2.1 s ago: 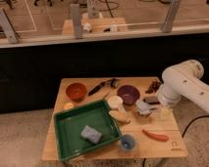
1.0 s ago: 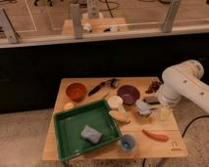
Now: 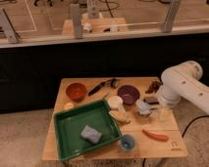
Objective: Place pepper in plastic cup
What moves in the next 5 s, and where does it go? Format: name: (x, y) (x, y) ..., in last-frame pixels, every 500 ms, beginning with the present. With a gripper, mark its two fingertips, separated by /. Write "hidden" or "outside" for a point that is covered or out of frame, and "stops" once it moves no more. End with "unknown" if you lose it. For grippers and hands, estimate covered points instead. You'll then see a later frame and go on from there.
red chili pepper: (156, 136) (156, 136) (156, 136) (156, 136) (156, 136) (156, 136) (156, 136) (155, 136) (155, 137) (157, 136) (161, 133)
robot's right gripper: (161, 120)/(155, 96) (159, 133)/(154, 110) (160, 142)/(155, 117) (156, 150)/(151, 125) (154, 151)/(149, 126) (152, 149)/(148, 125) (151, 147)/(148, 124) (150, 143)/(148, 128) (149, 137)/(149, 135) (153, 134)/(153, 133) (161, 131)/(161, 130)

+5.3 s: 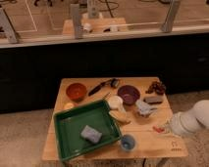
red chili pepper: (163, 131) (158, 125) (151, 125) (145, 125) (138, 125) (134, 127) (132, 131) (130, 135) (128, 140) (127, 141) (126, 140)
robot's right gripper: (161, 131)/(161, 129) (158, 126)/(157, 125) (156, 122)/(155, 120) (151, 123)/(151, 122) (141, 124)/(141, 122) (135, 124)/(135, 123) (134, 127)/(134, 126) (132, 136)/(132, 134) (129, 138)/(129, 136) (128, 138)/(128, 137) (126, 138)/(126, 136)

